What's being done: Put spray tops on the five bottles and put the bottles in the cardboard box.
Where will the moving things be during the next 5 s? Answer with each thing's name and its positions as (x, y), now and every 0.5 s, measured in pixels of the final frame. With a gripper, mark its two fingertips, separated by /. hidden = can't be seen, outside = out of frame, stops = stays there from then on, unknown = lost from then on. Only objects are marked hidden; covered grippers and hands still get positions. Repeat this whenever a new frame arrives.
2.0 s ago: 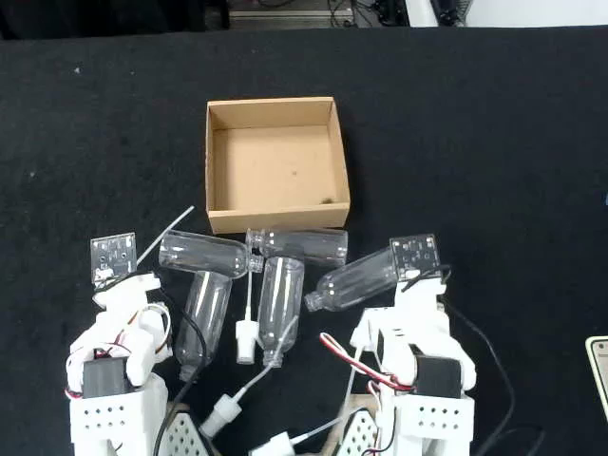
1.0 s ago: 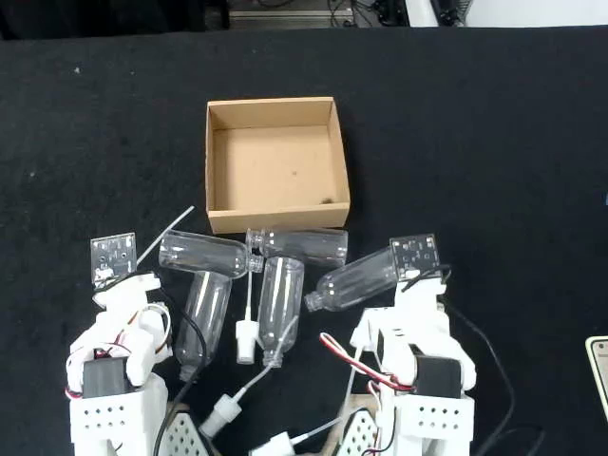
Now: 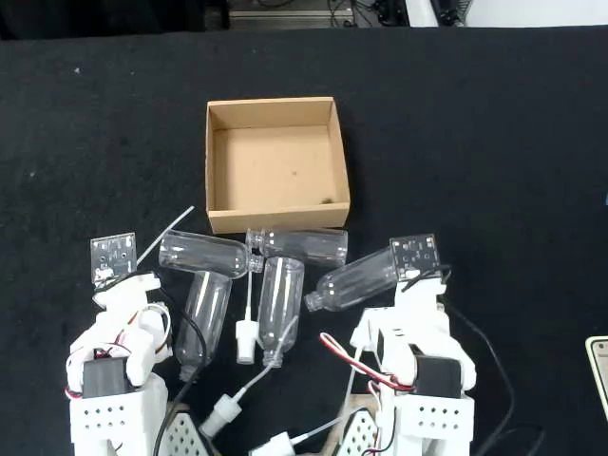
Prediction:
clear plastic bottle: (202, 323) (202, 323) (202, 323) (202, 323) (202, 323) (201, 324) (200, 324) (183, 316) (103, 271) (59, 318) (48, 334)
left gripper: (143, 323)/(131, 321) (143, 323)/(131, 321) (131, 315)/(120, 315) (161, 301)/(129, 300) (192, 287)/(139, 285) (201, 302)/(153, 298) (210, 317)/(167, 311) (204, 318)/(163, 311) (134, 259)/(83, 261) (70, 280)/(32, 310) (42, 288)/(14, 332)

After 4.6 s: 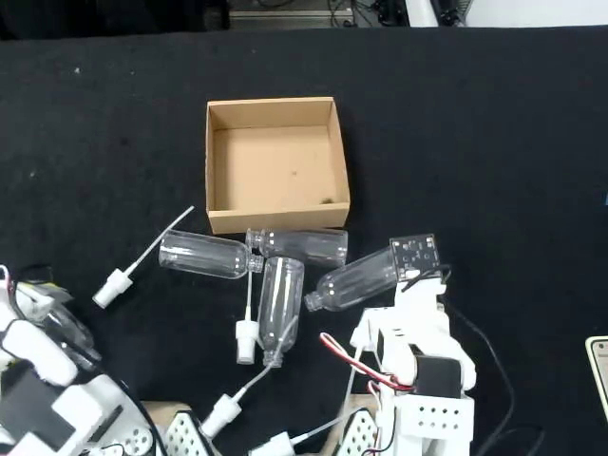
clear plastic bottle: (52, 333) (47, 334) (44, 336) (43, 337) (42, 338) (40, 340) (38, 342) (38, 343) (25, 335) (20, 335) (16, 328)
left gripper: (57, 288)/(23, 325) (38, 288)/(12, 334) (29, 292)/(8, 341) (35, 304)/(13, 342) (41, 315)/(18, 344) (39, 320)/(18, 349) (35, 324)/(17, 356) (36, 325)/(19, 359) (34, 321)/(25, 355) (62, 351)/(27, 317) (42, 348)/(11, 313)

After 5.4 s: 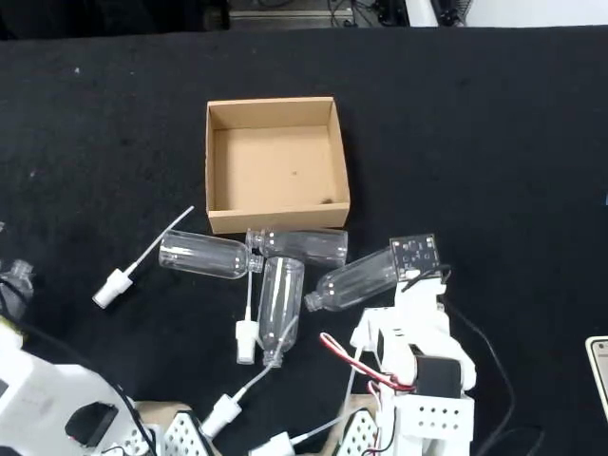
clear plastic bottle: (6, 300) (19, 298) (29, 303) (30, 305) (12, 287) (21, 285) hidden hidden hidden hidden hidden
left gripper: (19, 331)/(0, 294) (42, 329)/(4, 293) (55, 312)/(13, 283) (59, 318)/(21, 285) (46, 298)/(6, 270) (36, 249)/(2, 264) outside outside outside outside outside
right gripper: (397, 313)/(409, 313) (397, 313)/(409, 313) (397, 313)/(409, 313) (397, 313)/(409, 313) (397, 308)/(409, 306) (397, 310)/(409, 304) (300, 276)/(312, 264) (158, 283)/(167, 255) (138, 289)/(144, 263) (118, 295)/(120, 272) (105, 297)/(105, 280)

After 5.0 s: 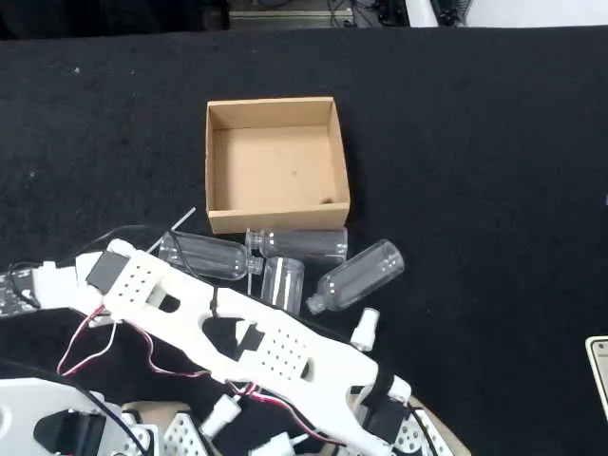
clear plastic bottle: hidden hidden hidden hidden hidden (105, 212) (169, 209) (200, 200) (219, 206) (242, 219) (244, 222)
white spray top: (129, 272) hidden hidden hidden (233, 113) (282, 133) (276, 119) (266, 97) (278, 102) (288, 111) (262, 103)
clear plastic bottle: (209, 256) (220, 276) stops
left gripper: outside outside outside outside outside (123, 184)/(72, 205) (191, 184)/(142, 195) (223, 174)/(173, 184) (247, 183)/(194, 185) (276, 203)/(221, 192) (277, 207)/(223, 196)
right gripper: (105, 297)/(105, 280) (103, 268)/(105, 251) (97, 207)/(105, 190) (144, 120)/(165, 101) (190, 88)/(223, 66) (243, 94)/(278, 77) (244, 78)/(279, 65) (241, 56)/(279, 43) (260, 62)/(304, 51) (274, 72)/(319, 59) (245, 62)/(293, 56)

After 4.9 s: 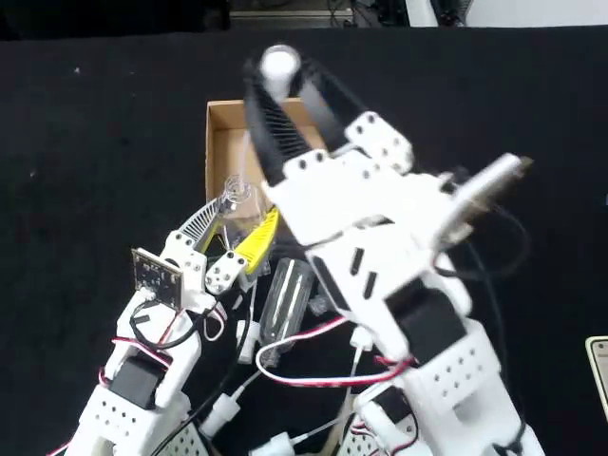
clear plastic bottle: (244, 222) (244, 222) (244, 224) (154, 203) (43, 203) (12, 217) hidden hidden hidden (2, 247) hidden
white spray top: (266, 103) (244, 106) (238, 192) (161, 170) hidden hidden hidden hidden hidden hidden hidden
left gripper: (277, 207)/(223, 196) (275, 208)/(223, 196) (275, 209)/(221, 198) (174, 174)/(123, 184) (51, 164)/(20, 195) (20, 185)/(0, 216) (4, 217)/(0, 248) (0, 228)/(0, 259) (0, 230)/(0, 261) (4, 222)/(0, 253) (0, 215)/(0, 247)
right gripper: (250, 61)/(300, 55) (226, 66)/(266, 60) (188, 159)/(230, 133) (312, 139)/(353, 121) (328, 171)/(364, 164) (331, 183)/(366, 177) stops

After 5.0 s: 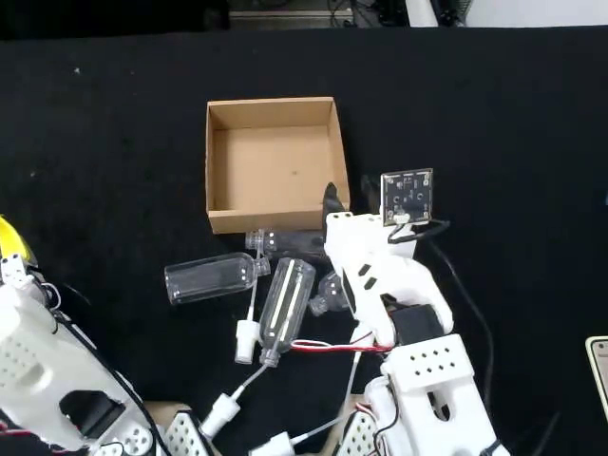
clear plastic bottle: hidden (2, 242) (2, 242) (2, 242) (2, 242) (9, 238) (6, 240) hidden hidden (106, 125) (156, 108)
white spray top: hidden hidden hidden hidden hidden (2, 211) hidden hidden hidden (96, 95) (150, 78)
left gripper: (0, 215)/(0, 247) (2, 212)/(0, 241) (2, 212)/(0, 241) (2, 213)/(0, 241) (2, 213)/(0, 241) (10, 207)/(0, 235) (6, 210)/(0, 238) (1, 217)/(0, 246) (0, 198)/(0, 227) (78, 125)/(46, 146) (181, 75)/(132, 84)
right gripper: (331, 182)/(366, 176) (331, 182)/(366, 176) (331, 182)/(366, 176) (331, 182)/(366, 176) (331, 182)/(366, 176) (331, 182)/(366, 176) (331, 182)/(366, 176) (331, 182)/(366, 176) (334, 181)/(369, 175) (348, 174)/(383, 170) (354, 173)/(390, 171)

